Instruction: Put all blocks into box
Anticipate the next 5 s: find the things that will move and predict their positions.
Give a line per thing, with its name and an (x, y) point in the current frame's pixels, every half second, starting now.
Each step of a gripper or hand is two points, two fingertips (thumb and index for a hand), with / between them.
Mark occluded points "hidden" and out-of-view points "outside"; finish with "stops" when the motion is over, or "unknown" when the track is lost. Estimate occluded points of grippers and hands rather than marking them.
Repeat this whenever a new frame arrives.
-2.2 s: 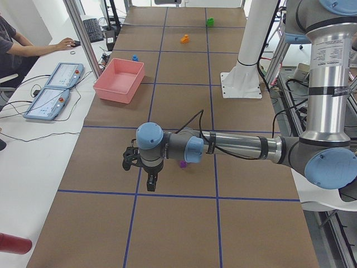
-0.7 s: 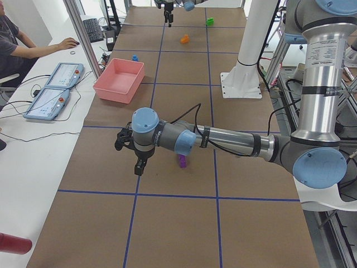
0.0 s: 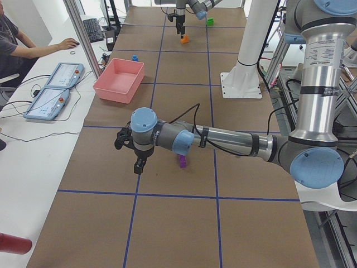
orange block: (185, 39) (185, 39) (185, 39) (185, 39) (185, 39) (183, 37) (180, 34) (175, 31) (168, 27) (161, 23) (159, 23)
hand on the left: (75, 47)/(79, 43) (75, 47)/(79, 43) (75, 47)/(79, 43) (75, 47)/(79, 43) (75, 47)/(79, 43) (75, 47)/(79, 43) (75, 47)/(79, 43) (75, 47)/(79, 43) (76, 47)/(80, 43) (76, 47)/(80, 44) (61, 54)/(64, 52)
hand on the right: outside outside outside outside outside outside (89, 28)/(96, 23) (88, 28)/(96, 23) (88, 28)/(95, 23) (87, 28)/(94, 23) (70, 40)/(76, 38)
robot's left gripper: (140, 171)/(148, 154) (140, 171)/(148, 154) (141, 172)/(148, 154) (141, 172)/(149, 154) (142, 172)/(149, 155) (142, 172)/(149, 154) (145, 164)/(154, 149) (161, 162)/(176, 151) (173, 160)/(188, 152) (177, 161)/(192, 154) (176, 164)/(190, 157)
robot's right gripper: (182, 39)/(178, 35) (187, 41)/(183, 37) (185, 37)/(182, 33) (187, 41)/(184, 37) (187, 43)/(185, 39) (186, 41)/(184, 39) (183, 36)/(182, 35) (175, 32)/(174, 31) (166, 28)/(166, 27) (162, 24)/(162, 24) (161, 23)/(161, 23)

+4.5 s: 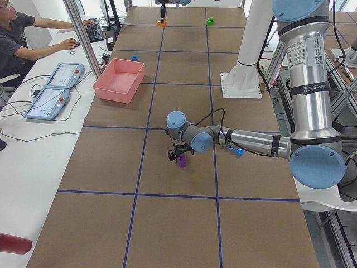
orange block: (161, 23) (159, 23) (156, 23) (153, 24) (142, 38) (130, 52) (129, 63) (127, 74) (126, 78) stops
purple block: (182, 159) (182, 157) (183, 154) (183, 150) (178, 133) (172, 116) (160, 97) (147, 78) (131, 65) (118, 60) (118, 66)
hand on the left: (76, 47)/(80, 44) (60, 54)/(64, 53) (44, 61)/(48, 62) (29, 68)/(33, 70) (28, 69)/(31, 72) stops
hand on the right: (87, 28)/(94, 23) (69, 41)/(75, 38) (51, 53)/(56, 53) (35, 65)/(38, 66) stops
robot's left gripper: (177, 161)/(192, 154) (176, 164)/(190, 157) (179, 163)/(188, 158) (182, 153)/(186, 149) (184, 133)/(188, 129) (177, 122)/(181, 117) (167, 110)/(170, 105) (156, 86)/(158, 81) (137, 67)/(138, 62) (121, 62)/(122, 57) (120, 68)/(121, 64)
robot's right gripper: (162, 24)/(162, 24) (161, 23)/(161, 23) (160, 23)/(161, 22) (154, 24)/(154, 24) (142, 38)/(142, 37) (131, 53)/(131, 52) (126, 61)/(126, 58) (122, 49)/(124, 44) (130, 34)/(131, 28) (138, 32)/(138, 25) (138, 39)/(136, 33)

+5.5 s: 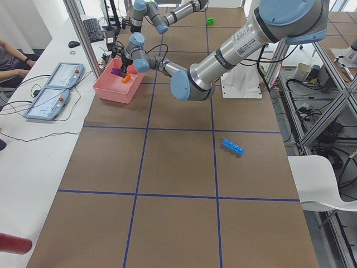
purple block: (118, 72) (123, 85) stops
small blue block: hidden hidden hidden hidden hidden hidden hidden hidden (120, 56) (123, 66) (127, 83)
robot's left gripper: (121, 74)/(122, 69) (120, 77)/(122, 67) (120, 77)/(123, 66) (120, 76)/(123, 66) (120, 75)/(123, 65) (120, 74)/(123, 63) (121, 69)/(124, 59) (127, 80)/(131, 70) (145, 107)/(151, 96) (163, 120)/(169, 108) (181, 132)/(187, 120)
robot's right gripper: (133, 49)/(133, 43) (132, 58)/(131, 51) (133, 62)/(131, 55) (133, 62)/(132, 56) (134, 62)/(133, 59) (130, 56)/(129, 54) (125, 50)/(125, 48) (117, 47)/(117, 45) (115, 52)/(115, 50) (118, 63)/(118, 60) (118, 62)/(119, 56)

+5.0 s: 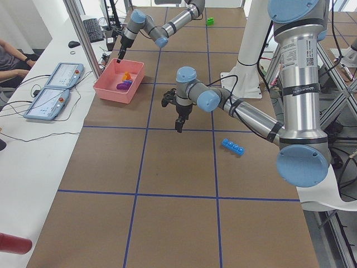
long blue block: (233, 147) (233, 147) (233, 147) (233, 147) (233, 147) (233, 147) (228, 141) (218, 126) (208, 112) (189, 98) (176, 92)
robot's left gripper: (179, 132)/(185, 120) (201, 138)/(208, 127) (218, 143)/(226, 132) (229, 145)/(236, 134) (232, 147)/(238, 136) (229, 151)/(236, 141) (231, 149)/(233, 145) (233, 139)/(236, 135) (216, 118)/(218, 114) (186, 100)/(187, 95) (170, 94)/(172, 89)
robot's right gripper: (118, 63)/(119, 56) (117, 53)/(119, 47) (123, 46)/(125, 41) (133, 41)/(134, 37) (139, 34)/(140, 30) (144, 28)/(144, 25) (144, 26)/(144, 23) (149, 24)/(149, 21) (160, 25)/(159, 21) (169, 20)/(168, 16) (183, 18)/(181, 14)

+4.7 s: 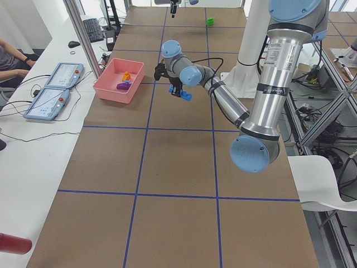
long blue block: (180, 93) (174, 92) (168, 90) (164, 88) (159, 85) (155, 82) (143, 75) (132, 70) (119, 64) (122, 68) (129, 75)
green block: (210, 22) (210, 22) (210, 22) (210, 22) (210, 22) (210, 22) (210, 22) (209, 19) (207, 15) (196, 10) (184, 5)
robot's left gripper: (179, 97)/(181, 92) (167, 94)/(169, 89) (165, 94)/(167, 89) (164, 93)/(166, 88) (162, 91)/(164, 87) (152, 85)/(154, 81) (140, 78)/(142, 74) (131, 71)/(133, 66) (118, 67)/(119, 62) (118, 68)/(119, 64) (122, 69)/(124, 60)
robot's right gripper: (173, 19)/(171, 14) (189, 19)/(187, 14) (201, 21)/(198, 16) (207, 21)/(203, 16) (209, 21)/(205, 17) (210, 22)/(206, 18) (210, 23)/(208, 21) (210, 22)/(208, 21) (207, 17)/(206, 16) (197, 10)/(196, 8) (185, 4)/(184, 2)

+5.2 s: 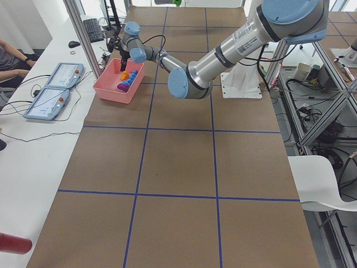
green block: (177, 2) (164, 6) (151, 19) (141, 41) (132, 62) (133, 75) (133, 79) stops
robot's left gripper: (122, 71)/(123, 60) (117, 89)/(117, 76) (114, 112)/(115, 98) (112, 131)/(115, 116) (110, 140)/(114, 125) (108, 151)/(114, 136) (111, 163)/(117, 147) (118, 182)/(127, 165) (125, 191)/(136, 174) (137, 189)/(148, 171) (135, 189)/(147, 172)
robot's right gripper: (177, 1)/(176, 0) (162, 0)/outside (151, 18)/(151, 17) (139, 42)/(140, 41) (130, 60)/(131, 58) (129, 65)/(130, 61) (126, 58)/(129, 53) (138, 44)/(139, 38) (151, 30)/(149, 22) (162, 17)/(158, 11) (168, 12)/(165, 6)

